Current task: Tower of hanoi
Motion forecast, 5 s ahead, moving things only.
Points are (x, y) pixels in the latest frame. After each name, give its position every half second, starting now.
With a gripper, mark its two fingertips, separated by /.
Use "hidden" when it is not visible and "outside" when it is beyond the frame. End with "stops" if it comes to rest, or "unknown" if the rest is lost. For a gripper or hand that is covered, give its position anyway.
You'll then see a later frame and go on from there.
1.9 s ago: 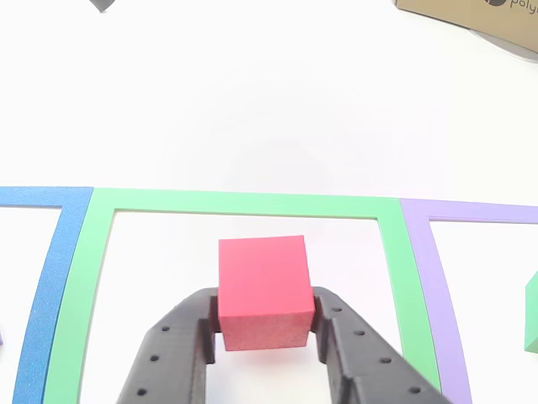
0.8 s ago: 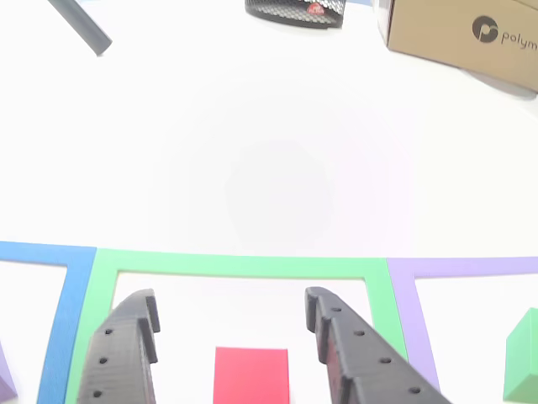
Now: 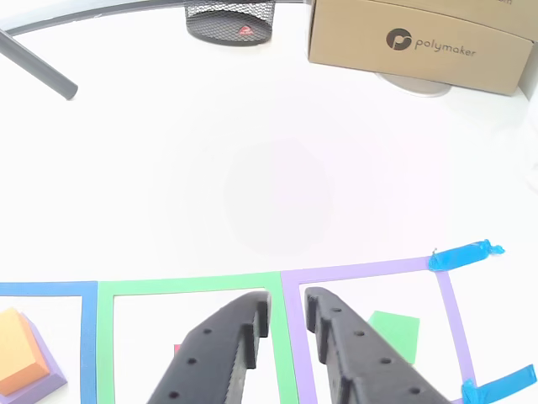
red cube: (197, 369) (127, 358) (57, 348) (1, 339) hidden hidden hidden hidden hidden hidden hidden
green block: (392, 338) (313, 298) (234, 258) (173, 232) (182, 267) (192, 301) (190, 297) (207, 306) (222, 301) (237, 294) (248, 288)
gripper: (266, 295)/(308, 290) (196, 297)/(308, 290) (125, 300)/(308, 290) (68, 302)/(308, 290) (64, 304)/(308, 290) (60, 305)/(308, 290) (64, 305)/(308, 290) (80, 301)/(308, 290) (113, 297)/(310, 290) (151, 294)/(313, 290) (181, 290)/(314, 290)

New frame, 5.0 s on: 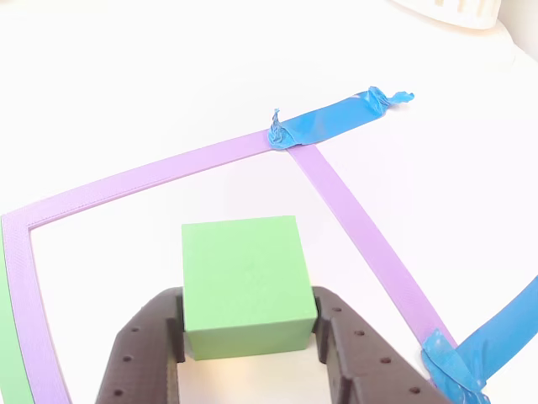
red cube: hidden hidden (256, 200) (303, 243) (381, 315) (458, 386) (494, 401) (498, 396) (505, 396) hidden hidden
green block: (248, 288) (248, 287) (248, 287) (248, 287) (248, 287) (248, 287) (248, 287) (248, 287) (248, 286) (250, 312) (253, 356)
gripper: (181, 290)/(314, 290) (181, 290)/(314, 290) (181, 290)/(314, 290) (181, 290)/(314, 290) (181, 290)/(314, 290) (181, 290)/(314, 290) (181, 290)/(314, 290) (181, 290)/(314, 290) (181, 290)/(314, 290) (152, 293)/(312, 290) (103, 297)/(309, 290)

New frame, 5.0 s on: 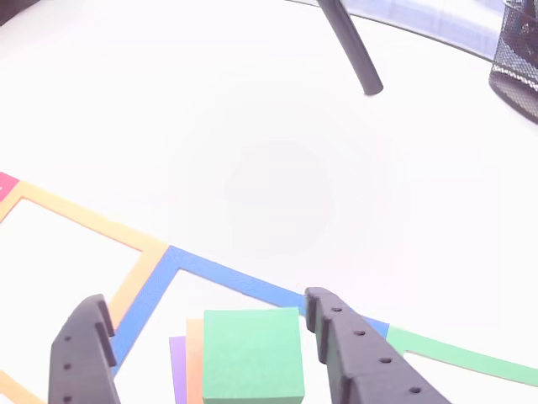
red cube: hidden hidden (278, 208) (203, 201) (153, 269) (161, 305) (177, 314) (200, 329) (234, 309) (261, 297) (265, 295)
green block: (253, 359) (173, 301) (127, 198) (82, 161) hidden hidden hidden hidden hidden hidden hidden
gripper: (100, 297)/(308, 290) (240, 292)/(308, 290) (263, 294)/(308, 290) (191, 295)/(308, 290) (89, 299)/(308, 290) (72, 302)/(308, 290) (78, 301)/(308, 290) (99, 298)/(308, 290) (140, 295)/(309, 290) (207, 292)/(312, 290) (216, 291)/(312, 290)

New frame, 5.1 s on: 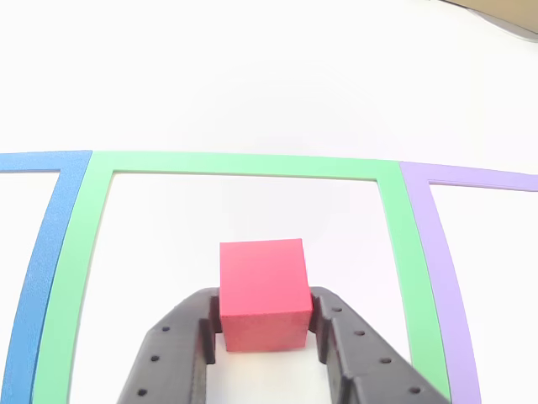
red cube: (265, 295) (265, 295) (265, 295) (265, 295) (265, 295) (265, 295) (265, 295) (265, 295) (261, 298) (248, 321) (249, 372)
green block: hidden (7, 338) (149, 241) (206, 201) (227, 239) (244, 293) (261, 347) (256, 328) (249, 316) (238, 331) (240, 374)
gripper: (216, 291)/(312, 290) (216, 291)/(312, 290) (216, 291)/(312, 290) (216, 291)/(312, 290) (216, 291)/(312, 290) (216, 291)/(312, 290) (216, 291)/(312, 290) (216, 291)/(312, 290) (200, 291)/(311, 290) (146, 293)/(308, 290) (147, 294)/(308, 290)

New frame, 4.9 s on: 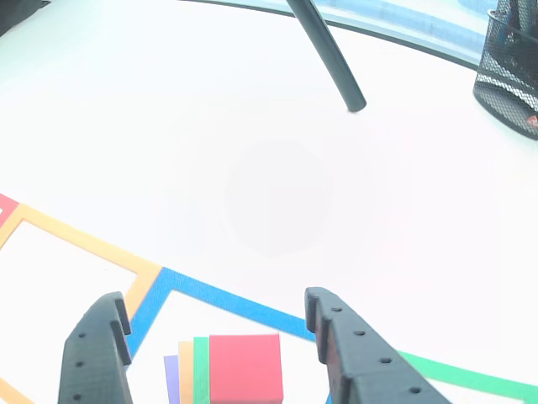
red cube: (246, 373) (258, 369) (279, 289) (300, 209) (305, 169) (267, 209) (198, 253) (120, 261) (82, 268) (77, 299) (51, 363)
green block: (236, 375) (254, 366) (283, 288) (311, 209) (322, 171) (288, 213) (225, 258) (151, 264) (116, 271) (109, 300) (84, 357)
gripper: (119, 295)/(308, 290) (260, 294)/(308, 290) (264, 294)/(308, 290) (268, 294)/(308, 290) stops

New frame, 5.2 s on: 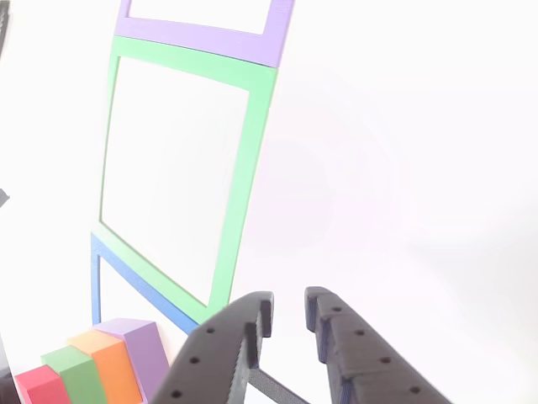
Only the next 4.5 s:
red cube: (41, 388) (42, 395) (29, 397) stops
green block: (74, 380) (73, 385) (61, 388) stops

